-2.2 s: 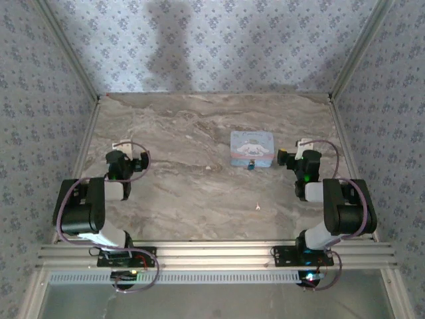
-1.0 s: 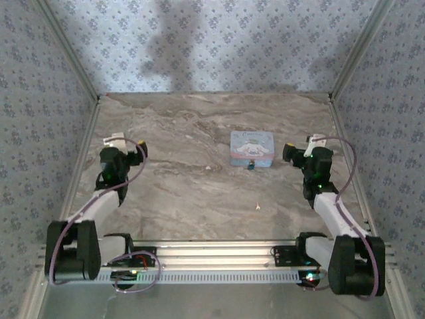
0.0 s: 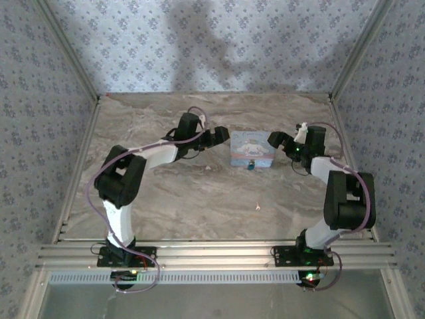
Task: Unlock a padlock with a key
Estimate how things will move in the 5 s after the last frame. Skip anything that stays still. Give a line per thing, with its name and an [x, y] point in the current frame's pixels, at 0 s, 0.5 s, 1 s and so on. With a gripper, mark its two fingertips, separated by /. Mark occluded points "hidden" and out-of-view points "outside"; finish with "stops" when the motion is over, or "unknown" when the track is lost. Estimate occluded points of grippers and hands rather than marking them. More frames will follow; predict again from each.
light blue cartoon tin box: [252, 149] [245, 151] [238, 154] [222, 158] [211, 161] stops
small teal padlock: [251, 166] [244, 168] [236, 170] [220, 176] [208, 178] stops
robot's left gripper: [214, 139]/[229, 133] [232, 143]/[245, 137] [223, 145]/[237, 139] [196, 154]/[210, 147] [183, 154]/[199, 146] [174, 145]/[192, 141] [181, 149]/[200, 146] stops
robot's right gripper: [269, 137]/[284, 146] [260, 144]/[273, 152] [249, 149]/[262, 154] [221, 164]/[235, 165] [221, 162]/[237, 162] [252, 182]/[267, 183] [256, 205]/[267, 207] [255, 206]/[262, 207] [256, 207]/[261, 208] [258, 207]/[260, 207] [254, 198]/[255, 198]

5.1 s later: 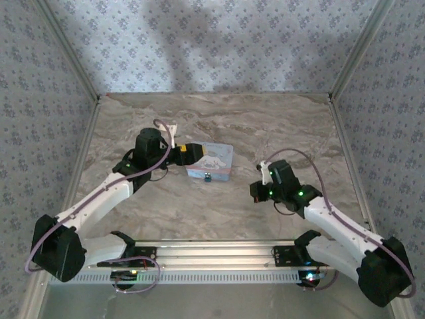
robot's left gripper: [188, 146]/[203, 147] [214, 156]/[219, 161] [226, 161]/[229, 165] [228, 163]/[228, 164] [228, 162]/[228, 162] [228, 161]/[228, 161] [227, 160]/[227, 160] [216, 152]/[222, 158] [191, 169]/[204, 174] [187, 173]/[201, 175] [193, 164]/[206, 166]
robot's right gripper: [250, 188]/[251, 188] [236, 168]/[236, 168] [231, 171]/[231, 171] [229, 169]/[230, 168] [231, 168]/[236, 162] [227, 173]/[231, 167] [228, 170]/[229, 170] [232, 173]/[233, 173] [226, 172]/[226, 172] [218, 160]/[218, 160] [220, 161]/[220, 161]

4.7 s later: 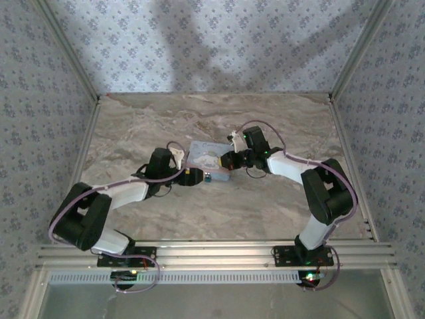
robot's left gripper: [190, 171]/[203, 172] [194, 163]/[207, 164] [198, 172]/[211, 176] [201, 171]/[213, 175] [205, 171]/[213, 173] [205, 171]/[211, 173] [206, 171]/[210, 172] [209, 173]/[213, 173] stops
robot's right gripper: [220, 161]/[220, 161] [219, 161]/[220, 161] [218, 161]/[219, 161] [218, 160]/[218, 160] [217, 160]/[217, 160] [217, 160]/[217, 160] [217, 160]/[217, 160] [224, 168]/[225, 167] [223, 191]/[223, 191] [219, 191]/[219, 190] [220, 187]/[220, 187]

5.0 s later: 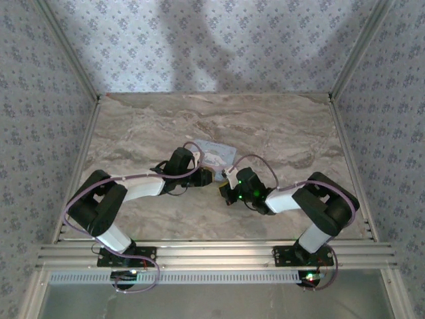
robot's right gripper: [220, 187]/[220, 187] [218, 185]/[218, 184] [217, 184]/[218, 183] [217, 183]/[217, 183] [217, 183]/[218, 183] [217, 183]/[218, 183] [217, 182]/[218, 182] stops

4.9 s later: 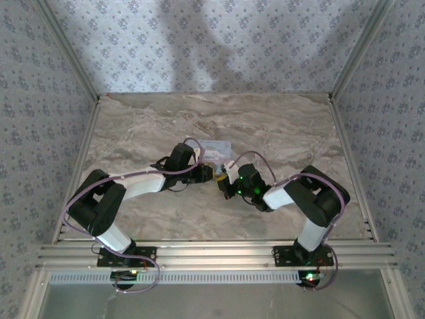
small silver key: [214, 177] [214, 178] [214, 177] [214, 177] hidden hidden hidden hidden [210, 180] [206, 184] hidden
robot's left gripper: [209, 173]/[213, 172] [209, 173]/[213, 173] [209, 173]/[213, 172] [209, 172]/[213, 172] [210, 172]/[213, 172] [210, 170]/[213, 169] [210, 173]/[214, 172] [206, 175]/[214, 174] [191, 172]/[201, 170] [193, 177]/[201, 173] [197, 178]/[203, 173]
robot's right gripper: [217, 180]/[217, 180] [217, 180]/[218, 180] [217, 179]/[217, 179] [216, 179]/[217, 179] [216, 178]/[217, 178] [214, 175]/[215, 175] [215, 178]/[215, 178] [214, 180]/[214, 180] [211, 182]/[211, 182] [207, 186]/[207, 186] [203, 186]/[204, 186]

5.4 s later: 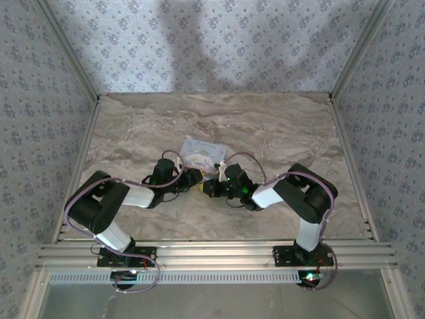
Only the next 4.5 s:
robot's left gripper: [199, 177]/[204, 173] [199, 175]/[202, 173] [200, 175]/[202, 173] [201, 175]/[203, 173] [200, 175]/[204, 172] [203, 172]/[205, 170] stops
robot's right gripper: [201, 186]/[201, 186] [200, 185]/[200, 185] [200, 185]/[202, 185] [202, 184]/[202, 184] [202, 184]/[202, 184] [203, 182]/[203, 182] [207, 184]/[211, 185] [218, 177]/[232, 173] [221, 183]/[238, 162] [214, 202]/[219, 179]

